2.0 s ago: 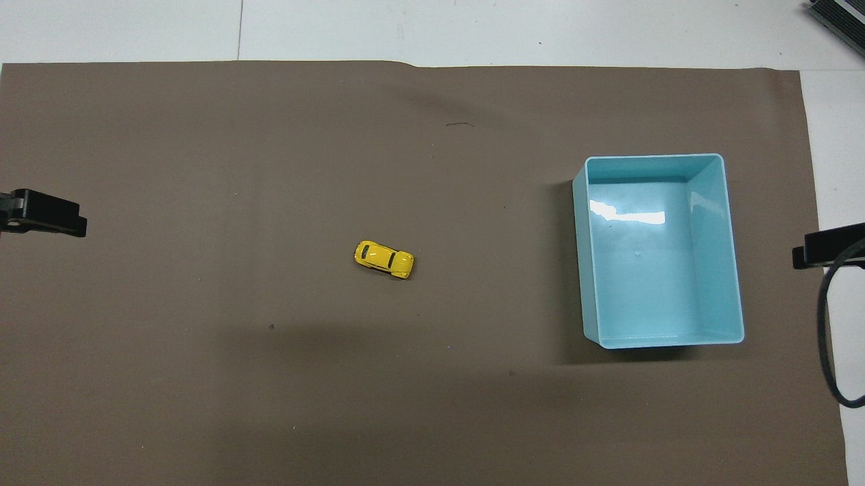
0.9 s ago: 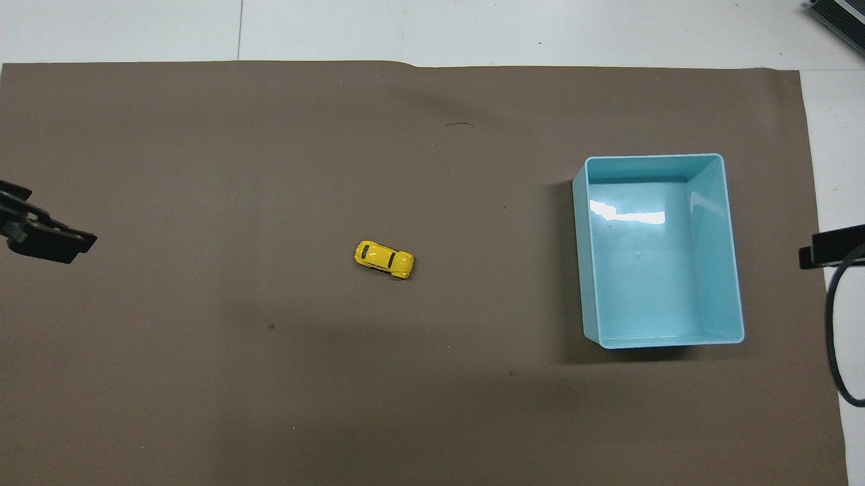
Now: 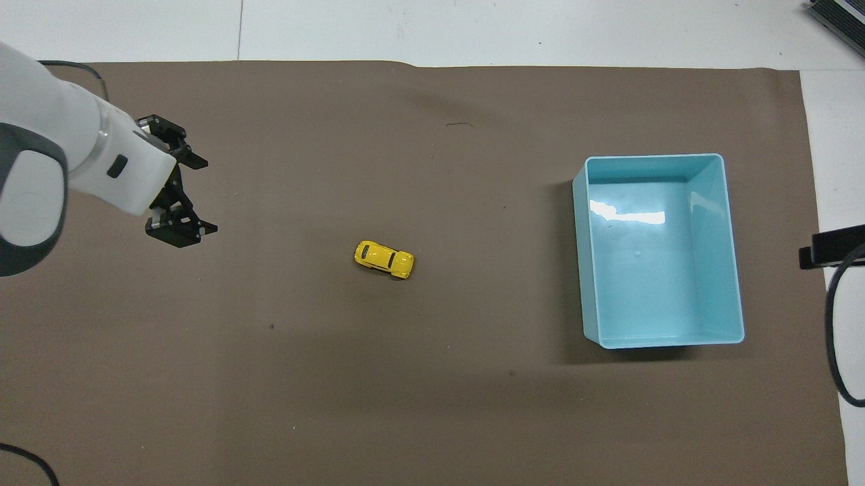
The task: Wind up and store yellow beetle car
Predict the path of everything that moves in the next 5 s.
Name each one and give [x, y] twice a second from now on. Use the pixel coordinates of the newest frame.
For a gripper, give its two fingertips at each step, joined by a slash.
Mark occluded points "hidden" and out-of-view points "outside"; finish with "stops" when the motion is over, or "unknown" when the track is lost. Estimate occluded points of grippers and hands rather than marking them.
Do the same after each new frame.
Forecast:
yellow beetle toy car: [384, 259] [384, 259] [384, 259] [384, 259] [384, 260] [382, 263] [362, 270] [319, 266] [291, 261] [356, 269] [502, 287]
robot's left gripper: [204, 228]/[194, 169] [302, 232]/[302, 179] [354, 261]/[357, 212] [378, 282]/[381, 235] [383, 281]/[385, 247] [389, 286]/[387, 263] [360, 288]/[358, 265] [319, 280]/[318, 257] [274, 272]/[274, 248] [254, 270]/[250, 220] [203, 232]/[167, 188]

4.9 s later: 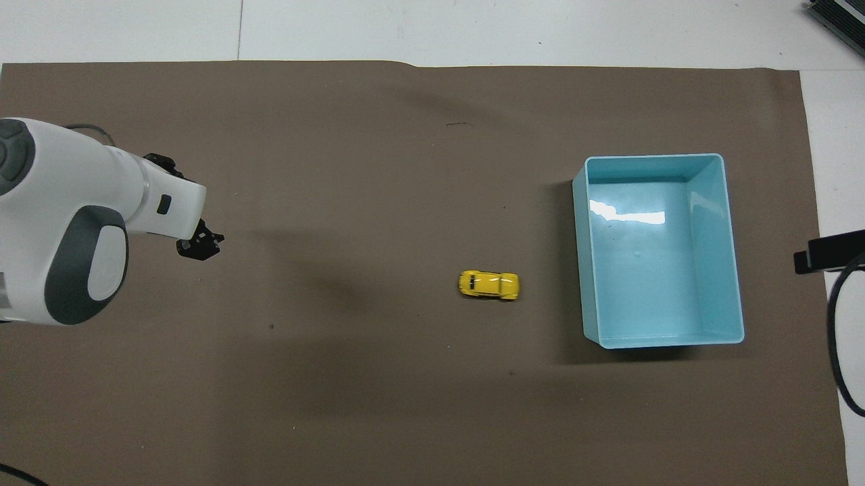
yellow beetle toy car: [489, 285] [540, 293] [551, 294] [551, 294] [551, 294] [551, 294] [551, 294] [551, 294] [551, 294] [550, 295] [546, 285]
robot's left gripper: [217, 240]/[191, 191] [183, 206]/[123, 182] [105, 199]/[35, 190] [92, 212]/[17, 207] [86, 219]/[11, 216] [76, 227]/outside [75, 227]/outside [78, 253]/[2, 250] [61, 251]/outside stops
robot's right gripper: outside/[805, 263] outside/[793, 280] [811, 259]/[760, 317] [740, 244]/[720, 316] [651, 248]/[643, 315] [603, 257]/[599, 316] [586, 260]/[584, 315] [567, 268]/[568, 320] [560, 269]/[561, 318] [551, 279]/[552, 310] [549, 277]/[550, 301]

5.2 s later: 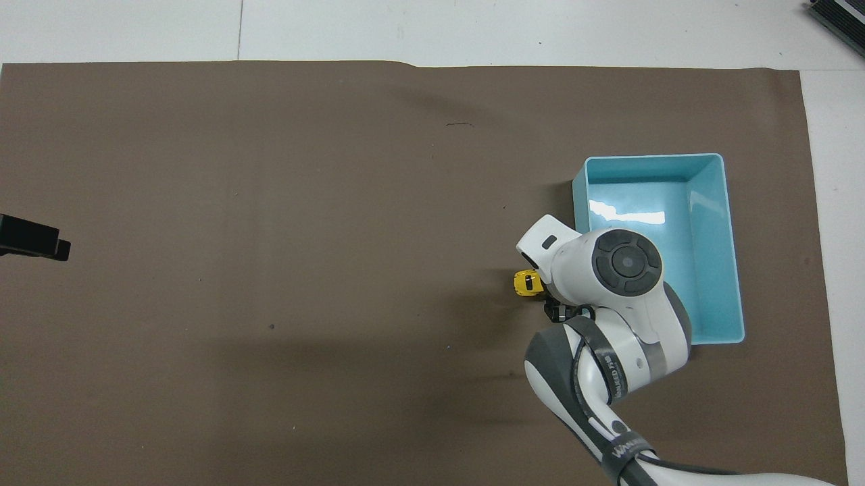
yellow beetle toy car: [545, 281] [554, 258] [623, 248] [662, 253] [660, 261] [645, 265] stops
robot's right gripper: [545, 269]/[546, 293] [549, 245]/[550, 271] [615, 235]/[615, 262] [664, 239]/[666, 266] [662, 249]/[663, 274] [647, 252]/[648, 276] [641, 250]/[642, 277] [649, 231]/[651, 279] [684, 214]/[678, 268] [741, 208]/[705, 259] [753, 214]/[694, 242]

